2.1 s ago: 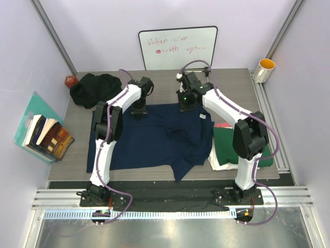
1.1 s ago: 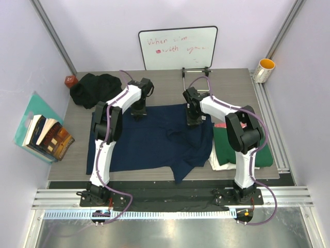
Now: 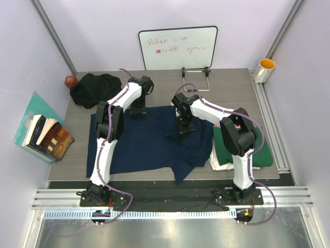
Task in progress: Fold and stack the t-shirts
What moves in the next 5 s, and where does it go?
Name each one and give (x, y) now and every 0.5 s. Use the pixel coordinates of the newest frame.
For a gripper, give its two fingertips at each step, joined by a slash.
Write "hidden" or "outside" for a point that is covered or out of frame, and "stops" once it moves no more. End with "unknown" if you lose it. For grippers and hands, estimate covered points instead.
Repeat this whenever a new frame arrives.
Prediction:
robot's left gripper: (134, 119)/(138, 119) (112, 125)/(117, 124) (109, 134)/(109, 134) (110, 137)/(110, 137) (105, 125)/(109, 124) (105, 123)/(108, 122) (104, 125)/(104, 125) (95, 125)/(101, 123) (94, 122)/(100, 120) (105, 126)/(111, 124) (106, 131)/(110, 130)
robot's right gripper: (182, 138)/(183, 138) (188, 123)/(189, 123) (188, 123)/(188, 123) (191, 119)/(191, 119) (193, 116)/(193, 116) (193, 116)/(193, 116) stops

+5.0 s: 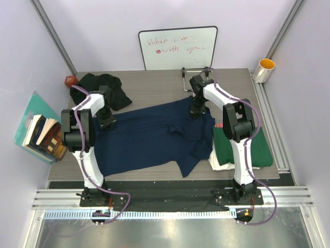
navy blue t-shirt: (152, 137) (152, 137) (153, 134) (152, 129) (151, 125) stops
robot's left gripper: (106, 131)/(110, 130) (100, 134)/(107, 132) (99, 122)/(104, 120) (97, 114)/(104, 112) (96, 116)/(104, 113) (93, 103)/(101, 98) (107, 137)/(116, 132) (114, 135)/(124, 131) (119, 135)/(128, 132) (118, 134)/(128, 132) (118, 137)/(127, 134)
robot's right gripper: (194, 119)/(194, 119) (193, 118)/(194, 118) (193, 117)/(193, 117) (188, 109)/(188, 109) (186, 102)/(188, 102) (191, 82)/(194, 83) (190, 116)/(194, 116) (196, 149)/(204, 149) (194, 150)/(202, 150) (188, 145)/(197, 144) (192, 147)/(192, 147)

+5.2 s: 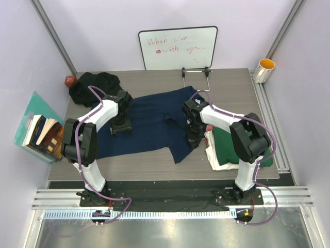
navy blue t-shirt: (150, 125) (145, 122) stops
robot's right gripper: (192, 147)/(192, 147) (182, 124)/(182, 124) (171, 120)/(172, 120) (176, 105)/(182, 104) (184, 137)/(192, 137) (173, 132)/(180, 132) (177, 123)/(184, 124) (179, 126)/(186, 127) (177, 129)/(184, 130) (176, 130)/(180, 130) (177, 130)/(177, 130)

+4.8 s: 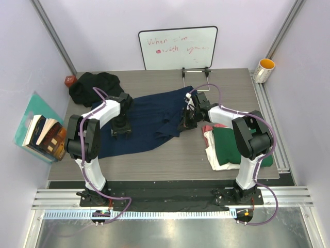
robot's left gripper: (118, 139)/(126, 138) (104, 146)/(114, 143) (98, 153)/(109, 150) (94, 150)/(104, 146) (93, 154)/(103, 150) (94, 159)/(104, 154) (93, 159)/(103, 154) (99, 162)/(100, 161) (94, 156)/(100, 153) (93, 148)/(100, 145) (88, 138)/(95, 135)
robot's right gripper: (178, 130)/(178, 130) (176, 124)/(176, 124) (175, 118)/(175, 118) (181, 110)/(181, 110) (186, 102)/(186, 102) (185, 100)/(185, 100) (184, 96)/(184, 96) (184, 96)/(184, 96) (185, 97)/(185, 97) (186, 99)/(186, 99) (186, 100)/(186, 100)

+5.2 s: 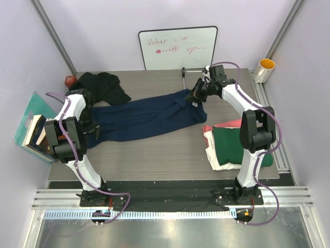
robot's left gripper: (89, 143)/(96, 140) (91, 147)/(97, 143) (92, 146)/(99, 142) (90, 145)/(97, 141) (86, 145)/(93, 141) (88, 149)/(94, 145) (87, 147)/(94, 144) (87, 142)/(94, 139) (88, 143)/(95, 141) (93, 142)/(99, 139) (97, 146)/(103, 140)

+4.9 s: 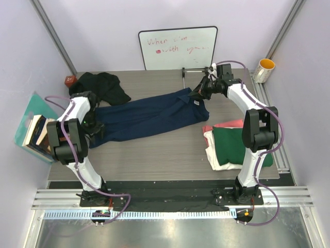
robot's left gripper: (95, 144)/(101, 138) (96, 145)/(101, 139) (96, 143)/(99, 137) (94, 151)/(97, 145) (93, 150)/(96, 143) (92, 149)/(95, 144) (94, 145)/(94, 144) (92, 140)/(92, 140) (87, 132)/(87, 132) (90, 133)/(90, 133) (88, 139)/(88, 139)
robot's right gripper: (190, 96)/(190, 96) (188, 98)/(188, 98) (187, 96)/(187, 96) (188, 96)/(188, 96) (188, 96)/(188, 96) (188, 96)/(188, 96) (189, 96)/(189, 96) (189, 95)/(189, 95) (189, 95)/(189, 95) (190, 106)/(190, 106) (193, 106)/(193, 106)

